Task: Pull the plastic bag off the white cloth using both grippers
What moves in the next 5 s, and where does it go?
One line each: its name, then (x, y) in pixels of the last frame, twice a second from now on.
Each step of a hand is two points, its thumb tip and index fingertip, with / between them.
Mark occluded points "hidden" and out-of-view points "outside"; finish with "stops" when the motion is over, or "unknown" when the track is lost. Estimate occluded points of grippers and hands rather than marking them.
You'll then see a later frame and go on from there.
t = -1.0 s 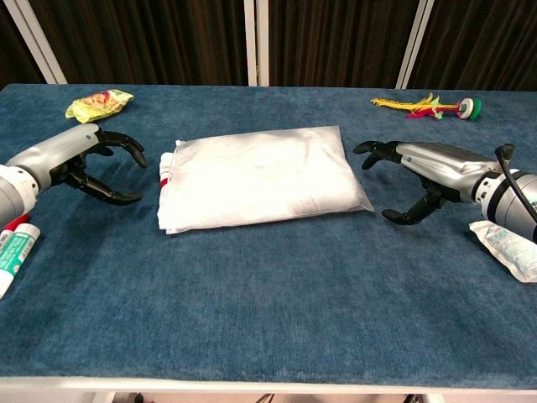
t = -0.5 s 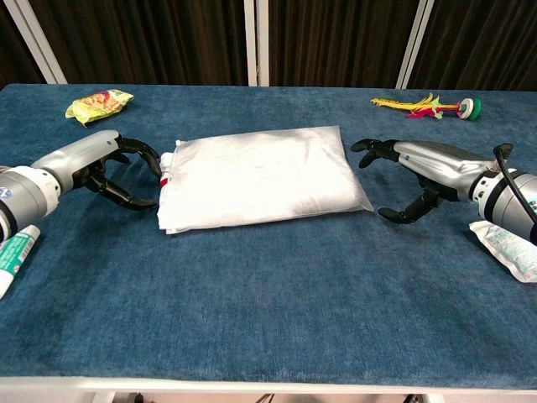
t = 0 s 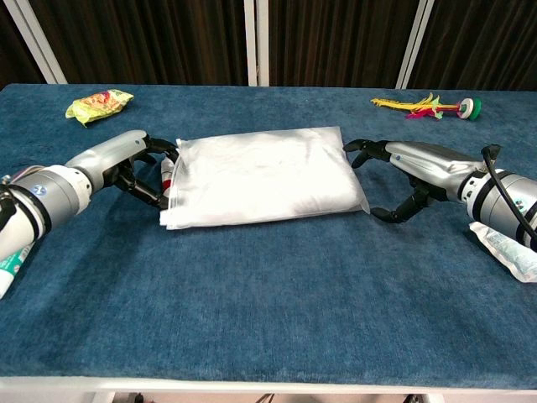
white cloth: (261, 179) (264, 175) (266, 179) (267, 181) (265, 181) (263, 182) (264, 180) (243, 172) (191, 163) (183, 177) (183, 183)
translucent plastic bag: (265, 177) (268, 175) (271, 177) (272, 179) (270, 179) (270, 179) (275, 178) (309, 173) (384, 169) (434, 171) (422, 180)
left robot hand: (167, 205)/(179, 160) (175, 198)/(190, 154) (176, 201)/(185, 164) (176, 200)/(182, 167) (173, 199)/(179, 168) (171, 200)/(178, 169) (172, 196)/(174, 172) (147, 179)/(142, 164) (81, 157)/(74, 142) (45, 155)/(39, 142) outside
right robot hand: (371, 211)/(344, 149) (356, 209)/(331, 146) (389, 199)/(363, 133) (381, 153)/(352, 97) (359, 149)/(326, 114) (349, 148)/(323, 126) (353, 142)/(339, 126) (390, 138)/(378, 120) (468, 133)/(456, 114) (524, 142)/(512, 123) outside

